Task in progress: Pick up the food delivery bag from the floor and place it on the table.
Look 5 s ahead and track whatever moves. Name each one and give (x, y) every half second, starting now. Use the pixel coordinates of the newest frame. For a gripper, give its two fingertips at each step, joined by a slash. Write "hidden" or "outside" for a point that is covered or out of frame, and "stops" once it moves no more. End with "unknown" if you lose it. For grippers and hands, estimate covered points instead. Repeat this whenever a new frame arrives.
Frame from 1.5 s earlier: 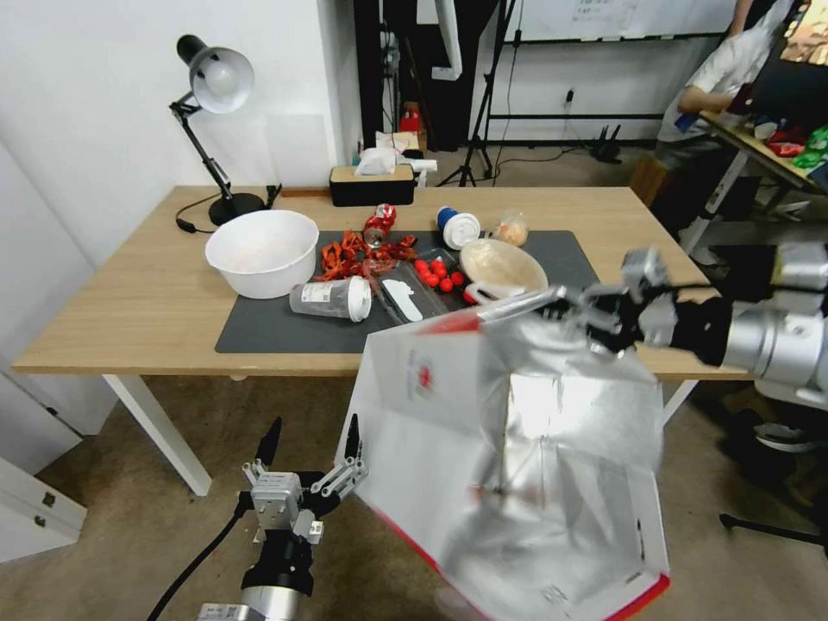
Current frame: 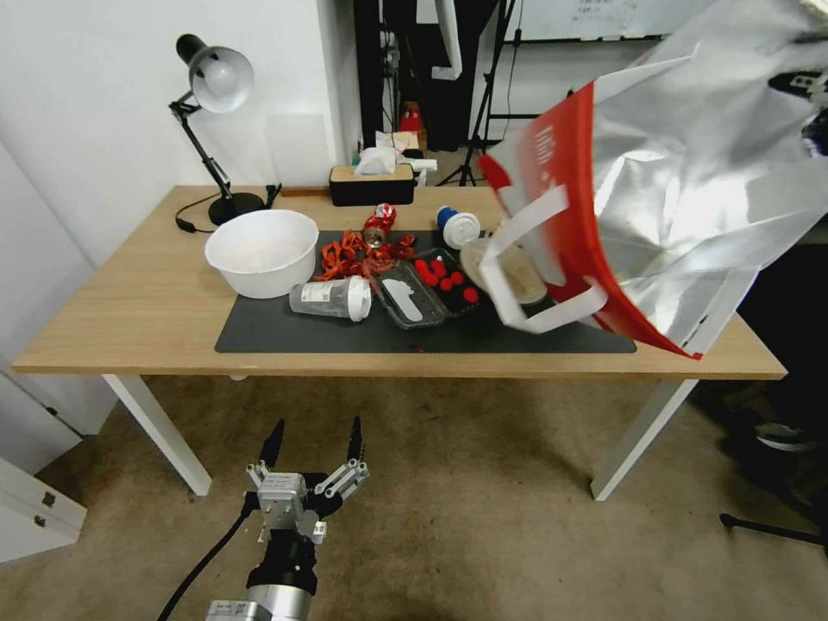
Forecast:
red and white food delivery bag: (666, 188) (665, 199) (663, 210) (660, 216) (653, 211) (633, 213) (617, 215) stops
beige paper bowl: (503, 272) (503, 272) (503, 272) (503, 272) (502, 272) (493, 267) (486, 264) stops
robot's right gripper: (779, 80)/(779, 79) (803, 136)/(802, 136) (794, 163)/(794, 163) (761, 178)/(761, 178) (755, 166)/(755, 166) (715, 187)/(715, 187) (695, 188)/(694, 188) (669, 189)/(668, 189) (668, 185)/(657, 180) (690, 175)/(649, 160) (706, 177)/(652, 158)

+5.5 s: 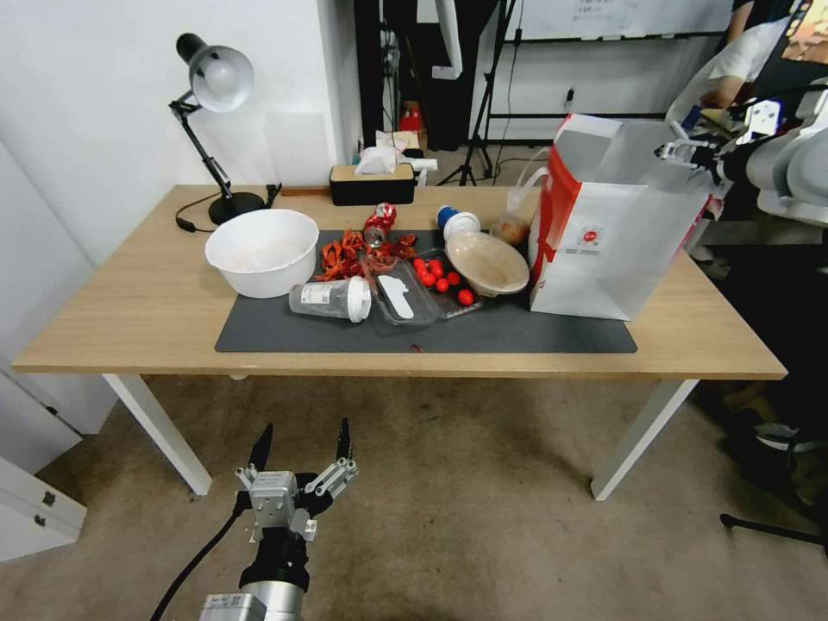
robot's left gripper: (274, 425)/(346, 419) (273, 420)/(345, 414) (278, 410)/(349, 406) (277, 406)/(348, 402) (276, 406)/(347, 401) (277, 405)/(349, 401) (283, 407)/(356, 404) (288, 407)/(360, 404) (289, 403)/(360, 400) (290, 393)/(361, 391) (263, 386)/(337, 382)
robot's right gripper: (715, 166)/(657, 151) (748, 136)/(681, 127) (789, 113)/(708, 112) (730, 149)/(651, 148) (716, 161)/(636, 162) (671, 261)/(593, 263) (640, 351)/(566, 347) (604, 393)/(534, 390) (588, 399)/(518, 400) (589, 391)/(518, 395) (584, 378)/(517, 385)

